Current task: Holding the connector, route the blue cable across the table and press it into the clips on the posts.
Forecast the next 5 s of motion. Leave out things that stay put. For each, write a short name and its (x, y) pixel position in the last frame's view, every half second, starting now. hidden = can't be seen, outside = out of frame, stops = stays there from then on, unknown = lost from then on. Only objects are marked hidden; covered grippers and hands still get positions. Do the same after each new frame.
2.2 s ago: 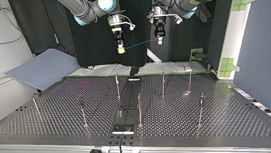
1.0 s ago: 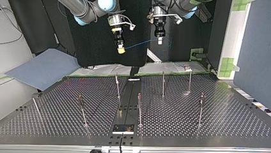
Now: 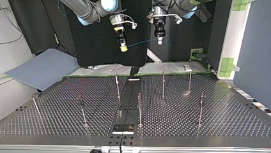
blue cable with connector: (154, 40) (153, 37) (153, 35) (153, 35) (159, 43) (167, 51) (176, 59) (178, 63) (178, 70) (178, 76) (178, 78)
robot's left gripper: (160, 43) (160, 43) (158, 38) (158, 38) (164, 46) (179, 57) (189, 63) (199, 66) (196, 75) (193, 83) (189, 83)
robot's right gripper: (124, 49) (125, 47) (125, 47) (125, 47) (133, 51) (135, 60) (140, 66) (145, 74) (151, 82) (153, 85) (155, 90)

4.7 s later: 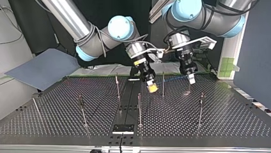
blue cable with connector: (178, 77) (177, 78) (179, 78) (184, 80) (193, 86) (199, 91) (200, 93) (199, 93) (198, 92) (196, 93) (193, 100)
robot's left gripper: (192, 83) (187, 83) (186, 81) (202, 83) (221, 91) (237, 97) (228, 104) (220, 105) (217, 105) (223, 111) (218, 110)
robot's right gripper: (153, 87) (155, 90) (153, 89) (152, 88) (156, 90) (159, 94) (160, 94) (158, 94) (157, 95) (157, 98) (150, 105)

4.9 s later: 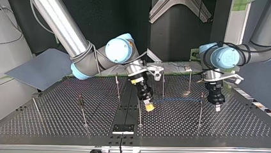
blue cable with connector: (193, 100) (196, 101) (197, 98) (192, 95) (188, 94) (188, 94) (188, 93) (187, 93) (186, 94) stops
robot's left gripper: (219, 111) (225, 107) (226, 103) (219, 98) (216, 89) (206, 87) (206, 83) (204, 83) (193, 88) (193, 97) (188, 103)
robot's right gripper: (150, 105) (150, 106) (160, 98) (158, 98) (155, 96) (155, 96) (155, 96) (155, 95) (153, 96) stops

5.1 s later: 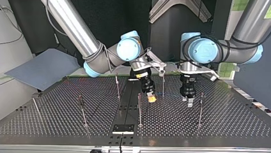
blue cable with connector: (185, 96) (185, 96) (185, 95) (185, 87) (184, 80) (183, 73) (182, 71) (180, 69) (178, 71) (177, 77) (176, 83)
robot's left gripper: (188, 103) (189, 104) (187, 103) (186, 91) (184, 76) (179, 72) (177, 67) (173, 68) (174, 73) (176, 82) (177, 90)
robot's right gripper: (152, 96) (153, 96) (153, 96) (151, 87) (150, 80) (148, 71) (147, 71) (144, 71) (140, 72) (136, 75) (131, 78)

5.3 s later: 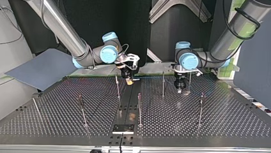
blue cable with connector: (177, 85) (177, 85) (178, 85) (179, 83) (180, 80) (179, 79) stops
robot's left gripper: (180, 92) (180, 92) (179, 87) (175, 77) (167, 70) (157, 69) (154, 74) (152, 80) (151, 82) (150, 79) (151, 79)

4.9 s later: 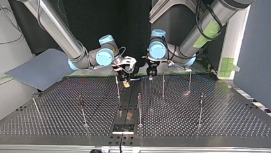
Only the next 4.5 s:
blue cable with connector: (179, 78) (178, 79) (173, 80) (168, 82) (164, 84) (163, 90) (161, 93) (158, 99) stops
robot's left gripper: (151, 79) (150, 82) (150, 87) (153, 91) (152, 94) (152, 103) (153, 108) (155, 114) (157, 113) (156, 106)
robot's right gripper: (128, 82) (127, 84) (122, 91) (114, 92) (108, 95) (111, 94) (106, 98) (98, 103) stops

